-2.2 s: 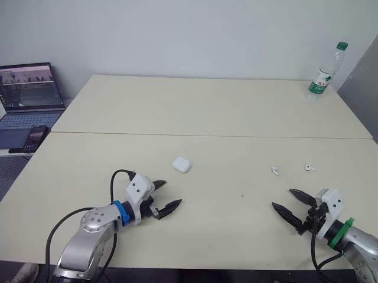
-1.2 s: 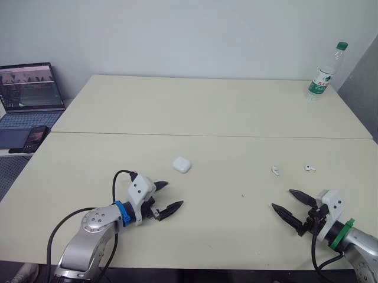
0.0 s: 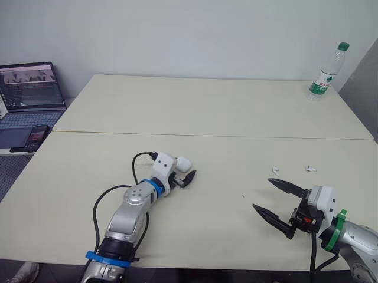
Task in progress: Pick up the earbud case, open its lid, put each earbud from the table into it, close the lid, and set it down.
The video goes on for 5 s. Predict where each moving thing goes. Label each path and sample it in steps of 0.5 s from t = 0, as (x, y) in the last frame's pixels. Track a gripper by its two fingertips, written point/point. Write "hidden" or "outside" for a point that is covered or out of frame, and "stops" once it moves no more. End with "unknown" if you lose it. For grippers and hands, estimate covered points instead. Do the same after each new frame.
white earbud case: (182, 165) (185, 169) (217, 158) (226, 156) (228, 161) (229, 162) (228, 160) (235, 160) (241, 174) (237, 187) (230, 188)
left gripper: (178, 158)/(196, 170) (181, 162)/(195, 171) (216, 148)/(227, 164) (227, 145)/(236, 165) (230, 150)/(238, 170) (232, 151)/(238, 171) (228, 150)/(236, 172) (214, 159)/(223, 186) (216, 170)/(219, 196) (222, 177)/(222, 202) (223, 180)/(224, 198)
right gripper: (252, 204)/(268, 179) (255, 196)/(272, 173) (236, 169)/(246, 161) (231, 167)/(234, 165) (231, 166)/(235, 164) (222, 168)/(227, 165) (222, 164)/(226, 163) (229, 165)/(233, 162) (237, 181)/(240, 172) (235, 195)/(237, 181) (229, 195)/(231, 181)

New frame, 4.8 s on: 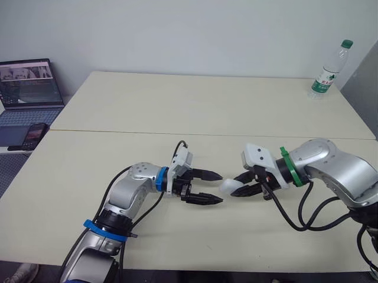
white earbud case: (232, 187) (228, 188) (228, 187) (227, 184) (225, 177) (224, 173) (222, 169) (219, 168) (218, 169) stops
left gripper: (223, 178)/(223, 200) (223, 183)/(226, 193) (223, 181)/(226, 192) (222, 178)/(225, 188) (220, 173)/(224, 181) (218, 171)/(223, 178) (216, 169)/(221, 177) (214, 168)/(219, 176) (213, 170)/(218, 177) stops
right gripper: (230, 195)/(232, 180) (227, 196)/(229, 182) (227, 196)/(229, 179) (229, 195)/(229, 166) (224, 181)/(229, 153) (224, 167)/(232, 140) (242, 150)/(255, 129) (264, 155)/(278, 145) (268, 169)/(282, 162) (267, 171)/(279, 166) (268, 171)/(276, 167)

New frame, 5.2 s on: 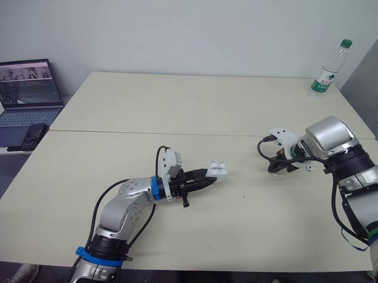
white earbud case: (217, 171) (218, 152) (219, 130) (218, 123) (215, 124) (214, 127) (213, 130) (210, 133) (208, 136) (207, 139) (208, 143)
white earbud: (275, 173) (253, 125) (234, 77) hidden (213, 117) (211, 122) (209, 127) (207, 131) (204, 134) (204, 138) (205, 142)
left gripper: (212, 172)/(217, 178) (214, 153)/(220, 158) (215, 133)/(223, 137) (214, 127)/(221, 129) (212, 127)/(218, 131) (210, 130)/(216, 134) (208, 132)/(215, 137) (206, 135)/(213, 139) (203, 137)/(210, 142) (203, 141)/(210, 146) (204, 145)/(211, 150)
right gripper: (268, 170)/(275, 168) (249, 120)/(253, 119) (229, 76)/(234, 75) (215, 102)/(222, 101) (208, 115)/(216, 113) (207, 121)/(218, 118) (215, 129)/(227, 125) (255, 148)/(265, 137) (296, 167)/(304, 149) (309, 174)/(316, 155) (304, 173)/(309, 158)

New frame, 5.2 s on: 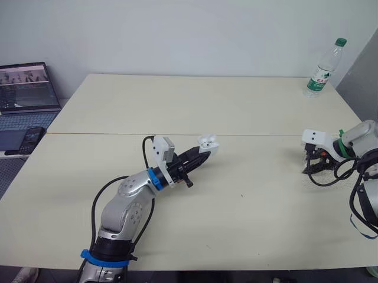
white earbud case: (209, 145) (207, 145) (207, 145) (208, 146) (210, 147) (212, 149) (214, 151) stops
white earbud: (205, 144) (204, 144) (203, 144) (205, 145) (207, 146) (209, 148) (211, 149) stops
white earbud: (308, 167) (308, 166) (304, 163) (299, 159) hidden hidden hidden hidden hidden hidden hidden
left gripper: (204, 147)/(211, 152) (203, 147)/(210, 152) (203, 147)/(210, 152) (204, 147)/(211, 152) (206, 149)/(213, 154) (208, 150)/(215, 156) (210, 152)/(217, 157) stops
right gripper: (302, 172)/(307, 159) (304, 170)/(307, 162) (301, 165)/(304, 161) (296, 166)/(299, 163) (293, 180)/(297, 177) (291, 195)/(295, 191) (289, 196)/(298, 190) (286, 196)/(299, 189) (285, 197)/(298, 190) (286, 195)/(292, 191) (272, 176)/(276, 173)

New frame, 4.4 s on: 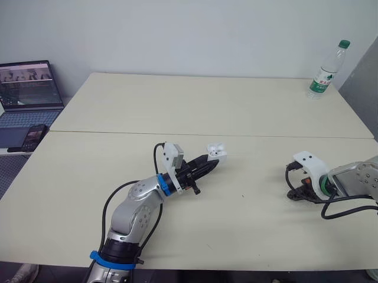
white earbud case: (217, 154) (216, 153) (218, 141) (217, 137) (217, 137) (218, 141) (218, 144) (218, 146) (221, 152) (224, 160) (226, 163)
white earbud: (213, 152) (213, 152) (214, 140) (214, 136) (213, 135) (214, 139) (214, 142) (214, 144) (216, 150) (219, 157) hidden
white earbud: hidden hidden (244, 123) (231, 124) (223, 128) (223, 136) (223, 142) (224, 144) (226, 151) (229, 159) hidden
left gripper: (213, 154)/(219, 160) (212, 154)/(219, 160) (213, 143)/(220, 147) (212, 139)/(220, 143) (212, 139)/(220, 143) (213, 143)/(220, 147) (213, 145)/(220, 151) (213, 146)/(219, 153) (214, 152)/(220, 159) (215, 158)/(222, 167) (217, 159)/(224, 167)
right gripper: (287, 196)/(294, 192) (280, 189)/(283, 186) (240, 124)/(246, 120) (226, 125)/(233, 121) (218, 128)/(225, 124) (219, 136)/(227, 130) (226, 134)/(235, 127) (241, 119)/(251, 113) (240, 129)/(245, 124) (229, 150)/(229, 146) (228, 150)/(230, 147)

